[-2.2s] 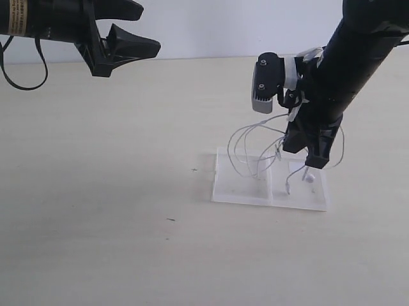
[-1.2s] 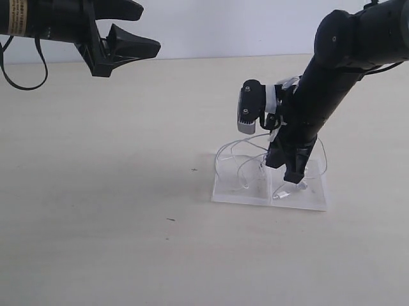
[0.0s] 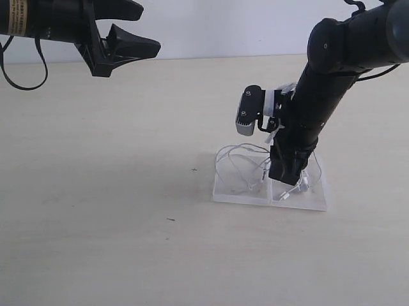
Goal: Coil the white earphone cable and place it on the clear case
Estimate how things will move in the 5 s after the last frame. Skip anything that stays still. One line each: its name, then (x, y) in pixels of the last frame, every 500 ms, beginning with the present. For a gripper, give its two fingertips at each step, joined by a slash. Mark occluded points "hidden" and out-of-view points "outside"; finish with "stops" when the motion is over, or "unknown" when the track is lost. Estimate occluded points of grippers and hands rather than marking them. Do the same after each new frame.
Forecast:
white earphone cable: (269, 170) (274, 167) (278, 164) stops
robot's left gripper: (146, 14)/(161, 50) (146, 14)/(161, 50) (146, 14)/(161, 50) (146, 14)/(161, 50) (146, 14)/(161, 50) (157, 17)/(168, 55) (165, 21)/(173, 61) (167, 22)/(173, 62) (167, 22)/(173, 62) (166, 21)/(173, 61) (170, 29)/(176, 58)
robot's right gripper: (274, 180)/(276, 162) (262, 169)/(269, 146) (265, 175)/(275, 145) (260, 150)/(272, 120) (257, 137)/(271, 107) (259, 98)/(269, 85) (282, 134)/(282, 134) (281, 146)/(281, 145) (256, 103)/(256, 103) (262, 142)/(262, 141) (272, 76)/(272, 76)

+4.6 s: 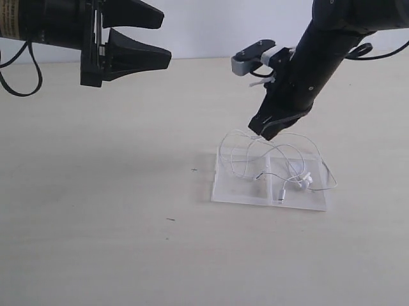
robot's left gripper: (166, 21)/(173, 61) (171, 34)/(177, 57) (172, 42)/(176, 63) (172, 42)/(176, 64) (172, 42)/(176, 65) (172, 43)/(175, 66) (172, 43)/(175, 66) (166, 43)/(171, 63) (91, 32)/(104, 38) (86, 30)/(101, 33) (84, 27)/(100, 28)
robot's right gripper: (264, 138)/(264, 138) (279, 55)/(279, 54) outside outside outside outside outside outside stops

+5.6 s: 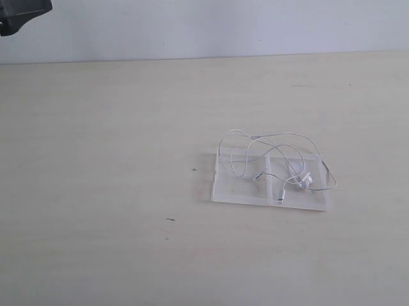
robot's left gripper: (22, 4)/(57, 2) outside outside outside outside outside outside outside outside stops

